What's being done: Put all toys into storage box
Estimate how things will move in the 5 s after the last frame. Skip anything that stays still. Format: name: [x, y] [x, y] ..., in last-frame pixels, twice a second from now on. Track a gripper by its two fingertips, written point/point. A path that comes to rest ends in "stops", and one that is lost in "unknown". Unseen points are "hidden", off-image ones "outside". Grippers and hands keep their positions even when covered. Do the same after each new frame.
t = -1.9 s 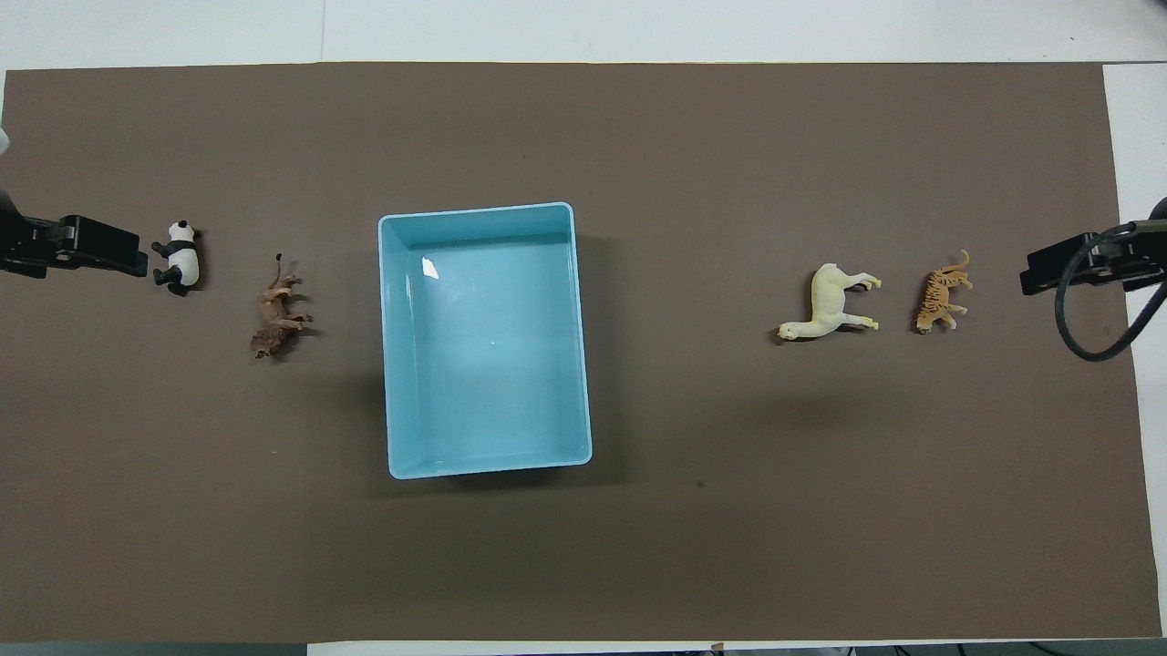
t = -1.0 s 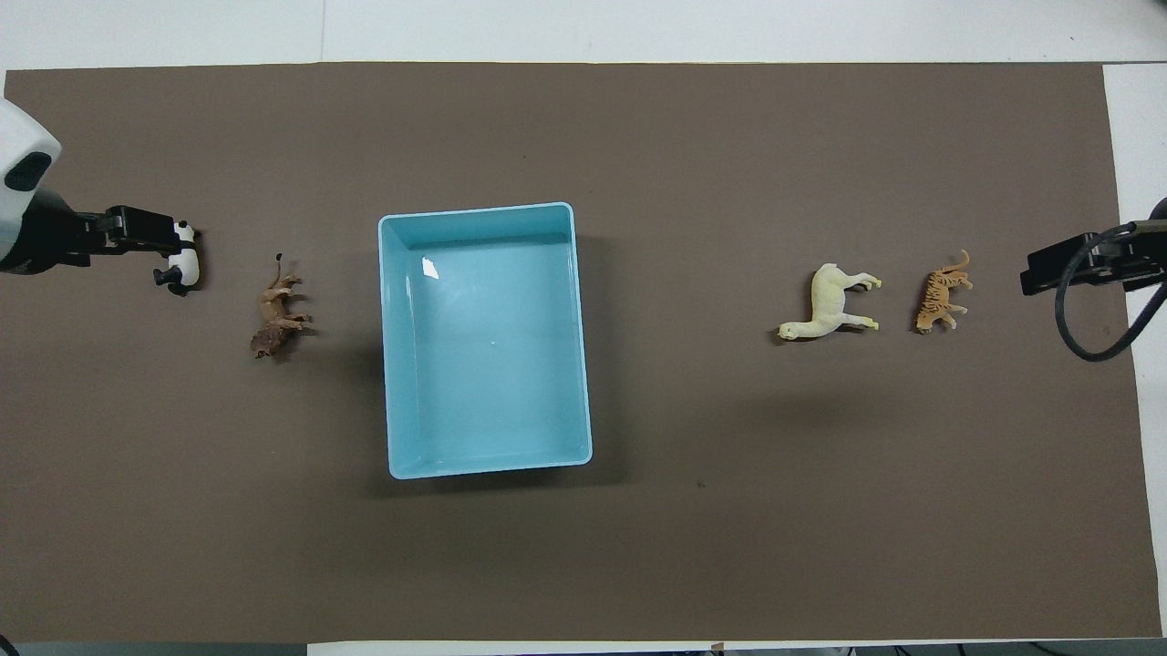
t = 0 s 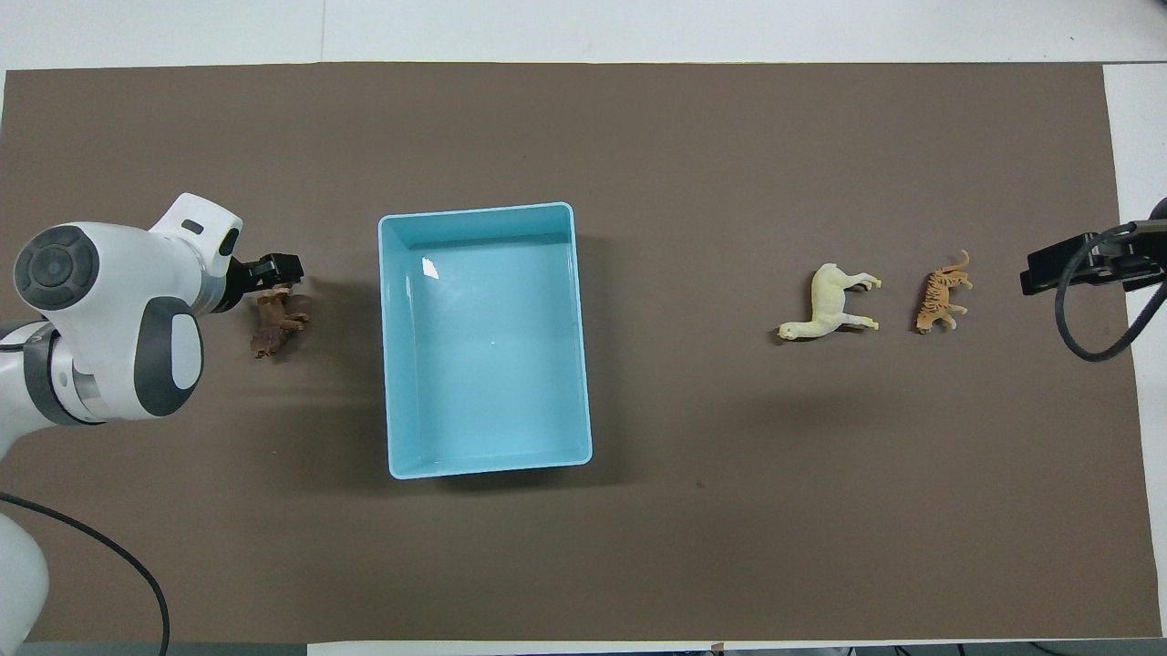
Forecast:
brown toy lion: [279, 315] [279, 315] [284, 296] [408, 278] [520, 332] stops
toy panda: hidden hidden hidden hidden hidden [179, 257] [179, 257] [179, 257] [174, 252] [176, 223] [203, 208]
orange toy tiger: [943, 295] [943, 295] [943, 295] [943, 295] [943, 295] [943, 295] [943, 295] [943, 295] [950, 298] [967, 250] [729, 262]
robot's left gripper: [287, 271]/[227, 292] [294, 282]/[254, 295] [281, 262]/[260, 272] [444, 239]/[423, 257] [427, 225]/[367, 270] [199, 215]/[125, 229] [198, 255]/[132, 257] [202, 264]/[141, 269] [192, 260]/[165, 264] [211, 219]/[181, 226] [231, 211]/[202, 222]
robot's right gripper: [1126, 279]/[1030, 283] [1126, 279]/[1030, 283] [1126, 279]/[1030, 283] [1125, 257]/[1031, 260] [1038, 261]/[962, 259] [989, 291]/[922, 272] [983, 311]/[920, 288] [976, 319]/[917, 297] [953, 306]/[934, 300] [954, 230]/[933, 225] [707, 268]/[685, 259]

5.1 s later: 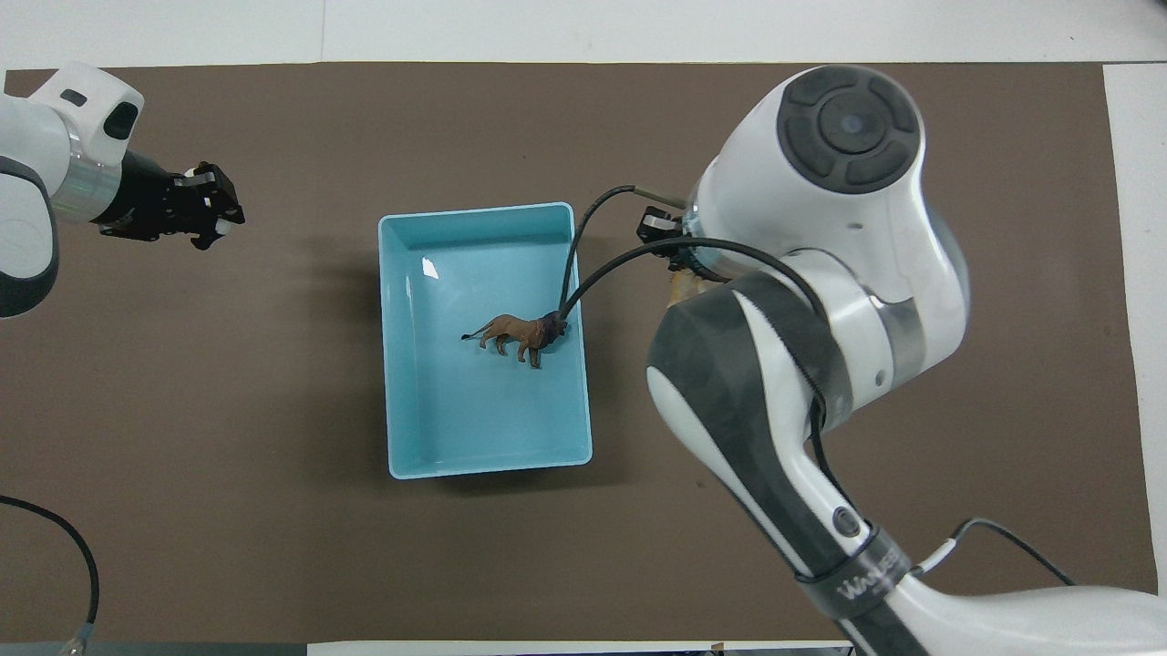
toy panda: [208, 206] [250, 212] [323, 229] [455, 261] [498, 307] [501, 315] [501, 315] [501, 315] [501, 315] [501, 315] [498, 297]
orange toy tiger: [686, 266] [562, 320] [522, 351] [503, 388] [500, 395] stops
cream toy horse: hidden [830, 304] [830, 304] [830, 304] [830, 304] [830, 304] [830, 304] [830, 302] [750, 302] [525, 322] [496, 371]
robot's left gripper: [240, 211]/[211, 223] [278, 216]/[249, 229] [323, 223]/[294, 237] [471, 260]/[442, 273] [495, 263]/[428, 295] [341, 246]/[258, 274] [206, 278]/[112, 294] [167, 291]/[73, 297] [174, 310]/[78, 313] [172, 290]/[76, 293] [166, 285]/[69, 288]
robot's right gripper: [675, 277]/[654, 267] [551, 325]/[528, 316] [617, 336]/[542, 310] [840, 241]/[763, 236] [870, 258]/[804, 271] [873, 287]/[809, 298] [871, 298]/[808, 305] [859, 299]/[804, 303] [821, 272]/[791, 269] [577, 308]/[547, 296] [518, 344]/[457, 321]

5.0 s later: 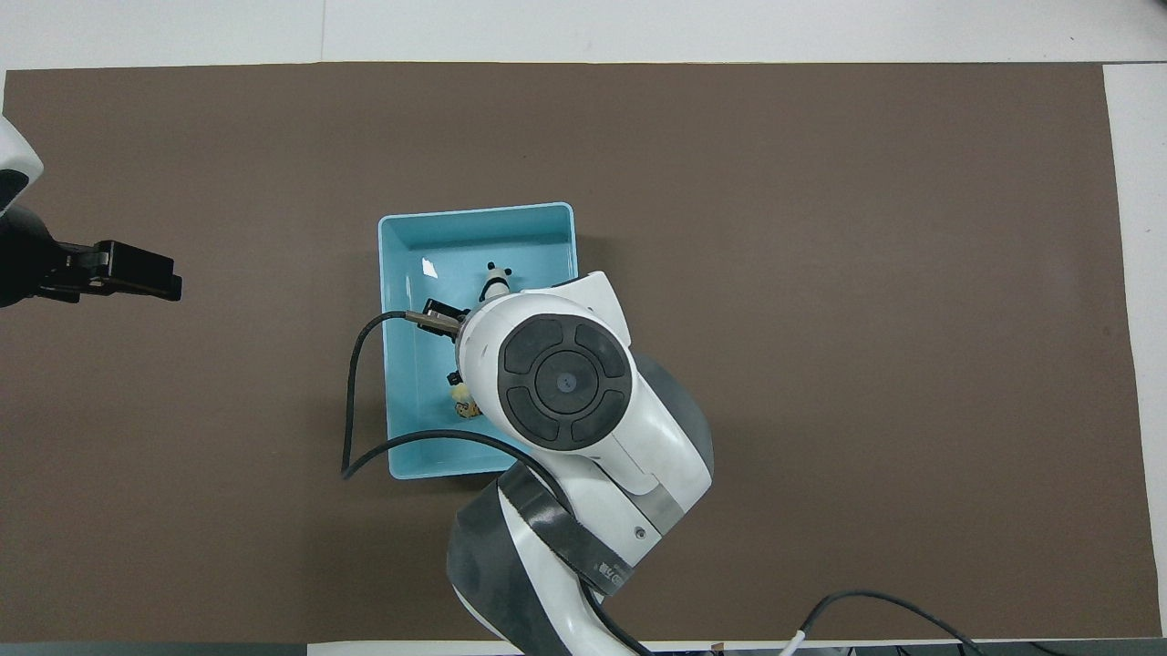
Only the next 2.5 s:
toy panda: [498, 297] [516, 286] stops
cream toy horse: [496, 372] [523, 415] stops
robot's right gripper: [518, 344]/[457, 320] [658, 298]/[579, 275] [908, 226]/[822, 233] [1057, 252]/[970, 252] [1086, 262]/[996, 264] [1093, 271]/[1001, 273]

